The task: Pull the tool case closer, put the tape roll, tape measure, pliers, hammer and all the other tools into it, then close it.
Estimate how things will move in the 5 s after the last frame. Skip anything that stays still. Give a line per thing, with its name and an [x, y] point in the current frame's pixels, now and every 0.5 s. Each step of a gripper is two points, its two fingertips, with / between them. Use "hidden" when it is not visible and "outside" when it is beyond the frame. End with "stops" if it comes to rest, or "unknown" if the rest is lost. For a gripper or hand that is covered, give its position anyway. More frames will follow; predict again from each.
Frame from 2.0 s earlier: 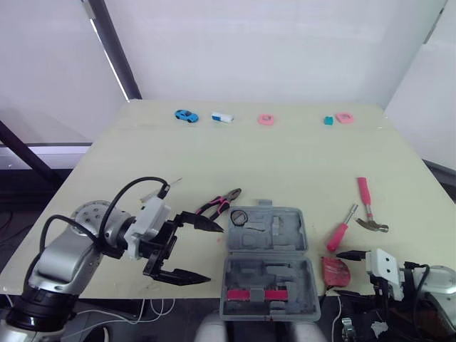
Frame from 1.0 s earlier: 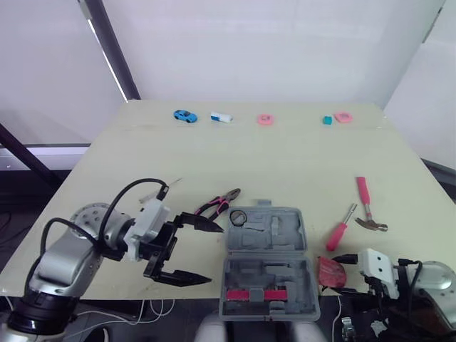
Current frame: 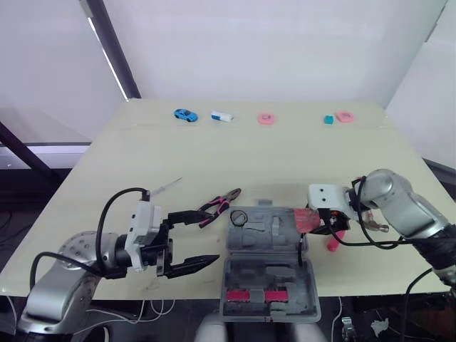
pink tape measure: [307, 220] [292, 221] [288, 221] stops
left gripper: [214, 215]/[219, 256] [204, 211]/[214, 249] [201, 208]/[212, 245] [200, 211]/[211, 248] [200, 213]/[210, 250] [201, 212]/[211, 248] [201, 210]/[211, 246] [199, 210]/[210, 245] [197, 207]/[210, 239] [174, 218]/[192, 242] [133, 244]/[158, 260]
right gripper: [304, 212]/[308, 232] [290, 213]/[293, 230] [286, 213]/[289, 231] [290, 211]/[293, 230] [292, 207]/[293, 223] [286, 203]/[282, 215] [284, 206]/[279, 216] [285, 210]/[279, 219] [288, 206]/[283, 216] [333, 217]/[320, 228] [408, 247]/[382, 259]

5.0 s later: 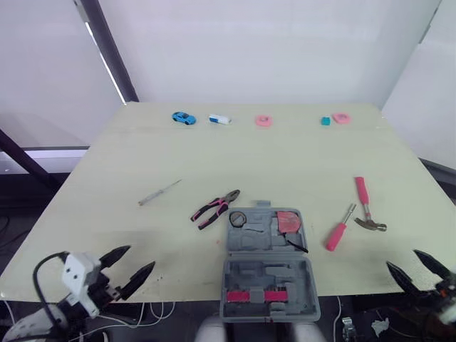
pink and black pliers: [217, 207] [217, 207] [217, 207] [217, 207] [217, 207] [220, 205] [222, 203] [204, 195] [225, 195] [250, 200] [255, 203]
left gripper: [130, 246]/[155, 261] [115, 239]/[142, 252] [137, 223]/[161, 236] [169, 209]/[189, 224] [204, 197]/[219, 214] [217, 199]/[231, 212] [219, 198]/[231, 209] [204, 188]/[213, 202] [221, 185]/[228, 203] [248, 191]/[252, 210] [257, 194]/[258, 214]
right gripper: [413, 249]/[386, 261] [435, 260]/[408, 269] [413, 240]/[391, 257] [384, 224]/[367, 250] [353, 207]/[342, 243] [341, 198]/[328, 232] [333, 194]/[319, 229] [323, 190]/[311, 226] [299, 185]/[290, 219] [283, 185]/[276, 217] [270, 194]/[266, 217]

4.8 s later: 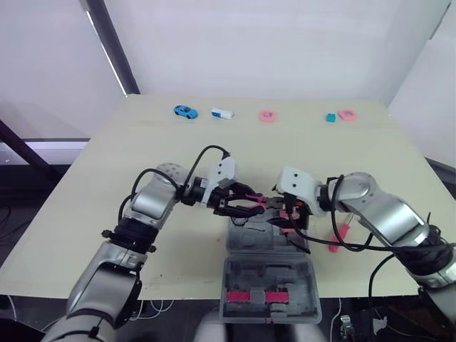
pink and black pliers: [255, 202] [256, 204] [254, 205] [254, 206] [253, 206] [257, 210] [265, 218] [269, 230] [261, 232] [256, 236] [256, 237]
left gripper: [256, 193]/[259, 213] [257, 196]/[258, 216] [255, 197]/[256, 217] [254, 198]/[256, 218] [256, 195]/[258, 220] [242, 194]/[242, 223] [213, 197]/[209, 230] [190, 203]/[182, 239] [192, 202]/[184, 239] stops
right gripper: [272, 189]/[266, 221] [267, 201]/[265, 212] [265, 202]/[263, 212] [264, 202]/[263, 212] [264, 202]/[262, 212] [270, 205]/[268, 215] [280, 213]/[279, 223] [285, 225]/[284, 234] [275, 229]/[274, 238] [270, 234]/[269, 243] [268, 232]/[269, 243]

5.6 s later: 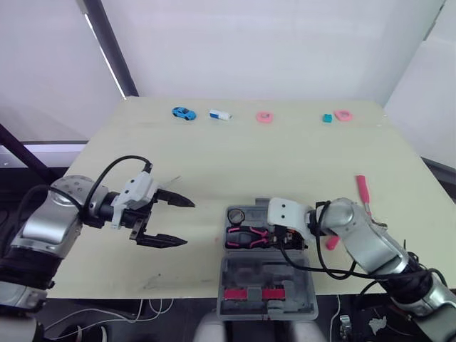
left gripper: [195, 206]/[188, 242] [196, 207]/[189, 242] [197, 207]/[190, 242] [197, 208]/[191, 244] [196, 207]/[193, 241] [194, 203]/[197, 233] [191, 200]/[201, 226] [166, 203]/[186, 220] [106, 226]/[133, 236] [105, 230]/[132, 240] [158, 236]/[173, 256]
right gripper: [266, 229]/[268, 242] [255, 220]/[257, 224] [258, 225]/[259, 228] [259, 230]/[260, 232] [264, 227]/[264, 230] [271, 219]/[271, 221] [278, 210]/[277, 213] [350, 216]/[343, 220] [445, 258]/[417, 268] [440, 265]/[414, 276] [382, 255]/[365, 275]

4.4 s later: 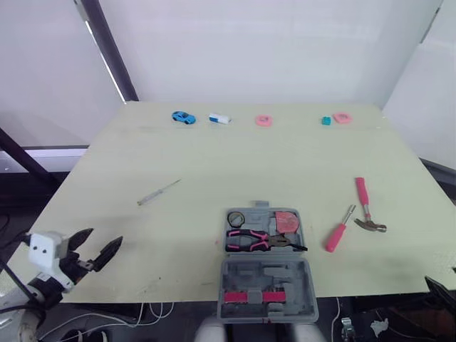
pink tape measure: [286, 222] [286, 222] [286, 222] [286, 222] [286, 222] [286, 222] [286, 222] [288, 219] [290, 216] [289, 210] [285, 203]
pink and black pliers: [256, 240] [256, 240] [256, 240] [256, 240] [256, 240] [256, 240] [256, 240] [258, 237] [260, 232] [259, 225] [256, 217]
grey tool case: [266, 264] [266, 264] [266, 264] [266, 264] [266, 264] [266, 264] [266, 264] [267, 260] [269, 255] [268, 247] [265, 238]
left gripper: [93, 229]/[123, 236] [152, 234]/[169, 256] [181, 245]/[190, 257] [211, 256]/[212, 259] [213, 251]/[214, 253] [217, 249]/[217, 251] [221, 254]/[221, 256] [227, 252]/[227, 254] [232, 245]/[232, 247] [233, 237]/[233, 239] [231, 229]/[231, 231]
right gripper: [452, 268]/[425, 276] [390, 255]/[371, 276] [351, 256]/[341, 268] [312, 257]/[311, 259] [306, 254]/[306, 256] [301, 254]/[301, 256] [300, 253]/[300, 255] [300, 250]/[300, 252] [302, 246]/[302, 248] [300, 239]/[300, 241] [296, 230]/[296, 232]

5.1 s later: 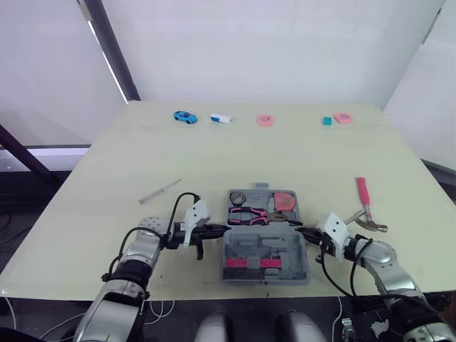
pink-handled screwdriver: [341, 226] [340, 225] [339, 224] [338, 223] [335, 221] stops
left gripper: [231, 227]/[231, 229] [231, 227]/[231, 229] [230, 226]/[230, 228] [230, 226]/[230, 228] [229, 225]/[229, 227] [229, 225]/[229, 227] [229, 225]/[229, 227] [226, 224]/[226, 226] [199, 219]/[201, 222] [127, 228]/[144, 234] [95, 247]/[123, 252]
right gripper: [296, 228]/[296, 230] [295, 228]/[295, 230] [294, 226]/[294, 229] [294, 225]/[294, 227] [293, 223]/[293, 225] [292, 224]/[292, 226] [293, 223]/[293, 226] [302, 221]/[302, 223] [335, 219]/[334, 222] [409, 246]/[397, 250] [440, 264]/[408, 270]

